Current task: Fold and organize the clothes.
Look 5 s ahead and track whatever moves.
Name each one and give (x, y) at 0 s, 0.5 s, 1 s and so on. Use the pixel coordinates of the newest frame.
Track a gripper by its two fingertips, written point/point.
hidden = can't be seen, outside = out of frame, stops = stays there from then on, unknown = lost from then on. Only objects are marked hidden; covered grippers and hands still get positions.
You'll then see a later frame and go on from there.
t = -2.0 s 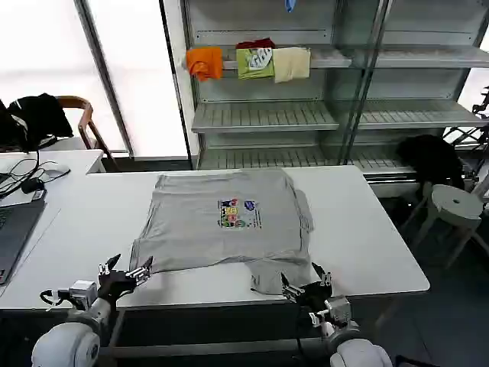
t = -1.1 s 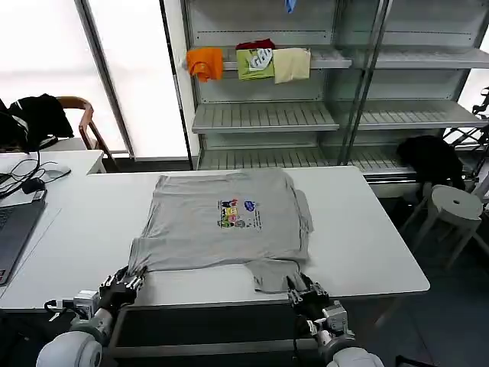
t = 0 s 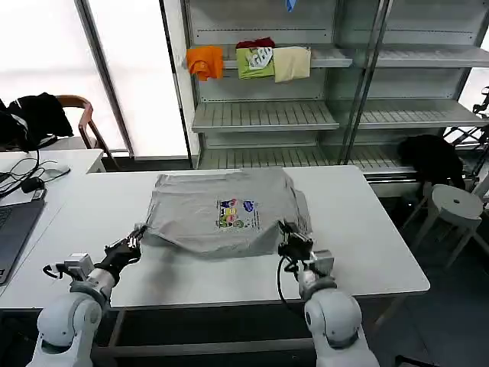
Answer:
gray printed shirt: (227, 212) (226, 206) (226, 204) (226, 204) (226, 204) (226, 204) (226, 206) (223, 212) (219, 228) (215, 236) (210, 245)
robot's left gripper: (142, 224)/(142, 224) (145, 209)/(145, 209) (136, 205)/(158, 202) (131, 202)/(155, 200) (129, 220)/(153, 220) (141, 227)/(145, 227) (145, 230)/(145, 230) (138, 234)/(138, 234) (124, 258)/(124, 258) (94, 280)/(122, 279) (75, 269)/(108, 265)
robot's right gripper: (277, 205)/(277, 205) (279, 187)/(279, 187) (272, 185)/(294, 182) (273, 190)/(295, 187) (286, 214)/(308, 212) (302, 223)/(302, 223) (300, 224)/(300, 224) (299, 231)/(299, 231) (300, 253)/(300, 253) (285, 275)/(311, 269) (296, 254)/(326, 249)

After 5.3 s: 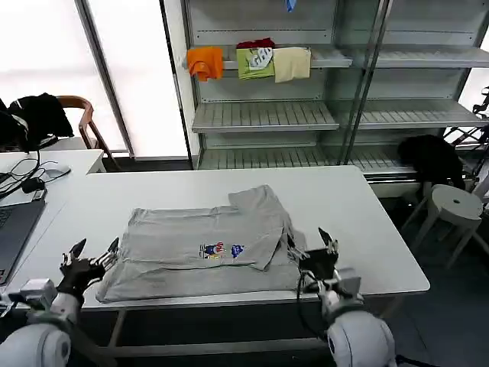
gray printed shirt: (208, 250) (208, 250) (208, 250) (207, 250) (206, 249) (203, 249) (201, 250) (200, 256) (201, 264) stops
robot's left gripper: (87, 238)/(118, 236) (117, 204)/(142, 204) (124, 205)/(146, 206) (134, 211)/(138, 211) (139, 214)/(139, 214) (131, 203)/(131, 203) (127, 202)/(127, 202) (123, 216)/(123, 216) (111, 233)/(134, 234) (107, 243)/(132, 244) (111, 252)/(130, 252)
robot's right gripper: (283, 220)/(310, 215) (263, 193)/(285, 189) (256, 196)/(275, 191) (263, 197)/(264, 197) (263, 199)/(263, 199) (255, 190)/(255, 190) (254, 191)/(254, 191) (270, 209)/(270, 209) (262, 237)/(286, 229) (286, 246)/(311, 238) (320, 215)/(348, 212)

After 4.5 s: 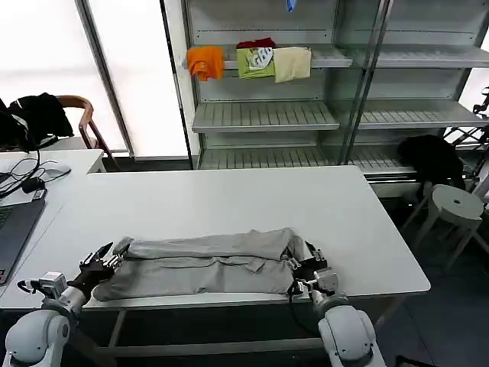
gray printed shirt: (203, 265) (203, 265) (208, 265) (185, 261) (133, 253) (135, 253) (155, 257) (159, 258) stops
robot's left gripper: (107, 243)/(132, 244) (111, 252)/(130, 252) (125, 258)/(125, 258) (115, 247)/(115, 247) (40, 207)/(40, 207) (97, 199)/(97, 199) (180, 228)/(180, 228) (194, 240)/(219, 249) (179, 230)/(205, 236) (112, 231)/(138, 233) (119, 244)/(125, 244)
robot's right gripper: (286, 246)/(311, 238) (320, 215)/(348, 212) (330, 200)/(359, 199) (333, 200)/(363, 200) (328, 203)/(356, 203) (327, 210)/(355, 211) (333, 215)/(361, 216) (326, 216)/(354, 216) (325, 217)/(352, 217) (320, 217)/(347, 218) (321, 219)/(348, 219)

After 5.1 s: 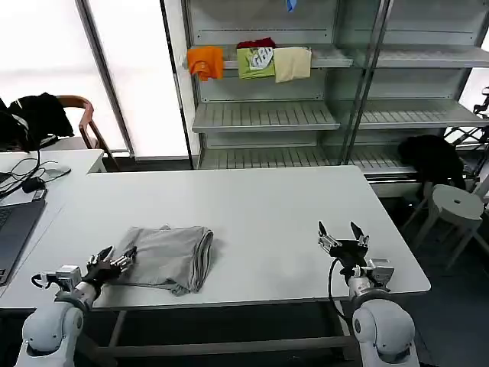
gray printed shirt: (160, 258) (159, 258) (114, 246) (69, 230) (74, 223) (151, 229) (192, 231) (206, 231) (206, 231) (214, 231) (229, 232)
robot's left gripper: (122, 246)/(123, 246) (126, 249)/(126, 249) (94, 232)/(94, 232) (11, 178)/(11, 178) (88, 212)/(89, 212) (177, 220)/(178, 221) (225, 208)/(250, 216) (209, 188)/(236, 195) (156, 200)/(184, 203) (142, 209)/(170, 211) (132, 216)/(161, 217)
robot's right gripper: (322, 219)/(349, 219) (323, 219)/(350, 219) (324, 217)/(351, 217) (319, 220)/(346, 221) (327, 227)/(354, 228) (328, 227)/(355, 228) (311, 227)/(337, 228) (256, 225)/(279, 226) (240, 235)/(240, 235) (246, 229)/(246, 229) (253, 214)/(274, 219)

